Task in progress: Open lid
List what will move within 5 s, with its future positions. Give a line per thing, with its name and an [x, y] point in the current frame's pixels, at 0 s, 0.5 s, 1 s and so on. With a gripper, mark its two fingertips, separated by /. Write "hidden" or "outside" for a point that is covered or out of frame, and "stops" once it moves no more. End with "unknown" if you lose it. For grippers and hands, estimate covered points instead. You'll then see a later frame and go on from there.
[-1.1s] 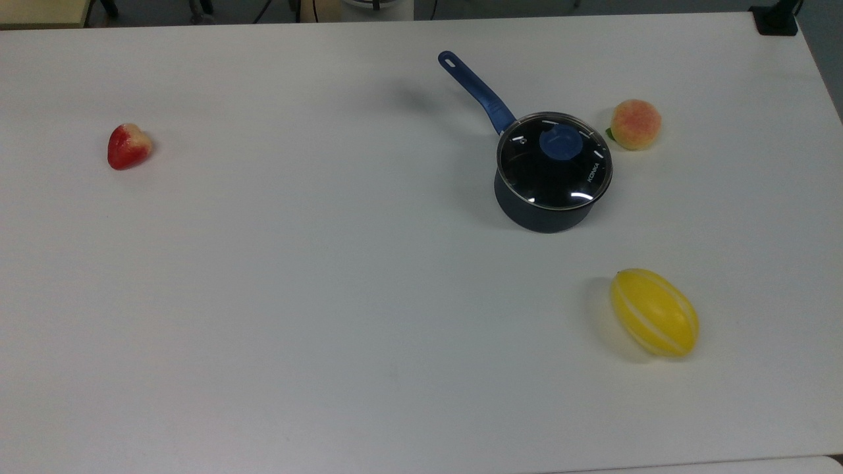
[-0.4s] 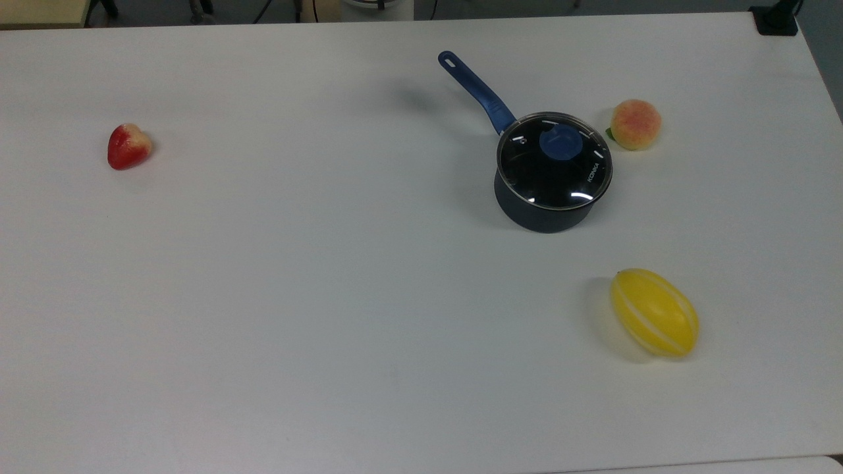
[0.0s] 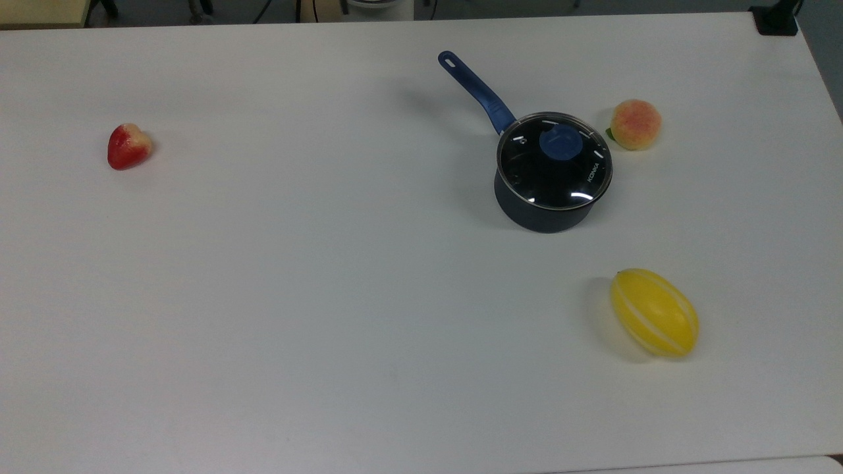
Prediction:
gripper: [353, 7]/[426, 0] [459, 48]/[529, 36] [499, 101]/[565, 84] [536, 122]/[595, 102] [538, 137]/[590, 120] [532, 144]/[584, 128] [535, 146]/[585, 131] [541, 152]/[586, 137] stops

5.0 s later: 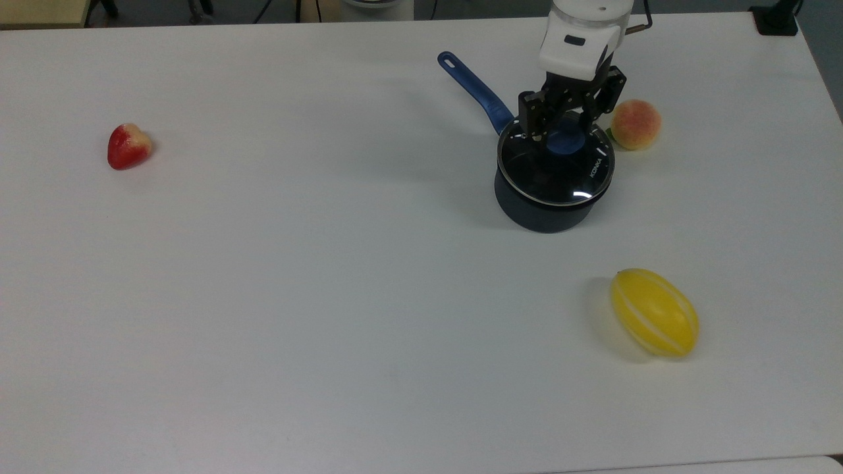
glass lid with blue knob: [556, 157] [531, 130] [477, 88] [400, 61] [363, 66] [358, 88] [360, 113] [362, 127] stops
gripper: [544, 147]/[582, 136] [519, 118]/[559, 110] [463, 73]/[507, 67] [379, 48]/[423, 41] [343, 54]/[385, 48] [340, 81]/[378, 75] [340, 107]/[377, 102] [342, 117]/[378, 112] [335, 117]/[380, 112] [315, 87]/[374, 87] [288, 10]/[357, 17]

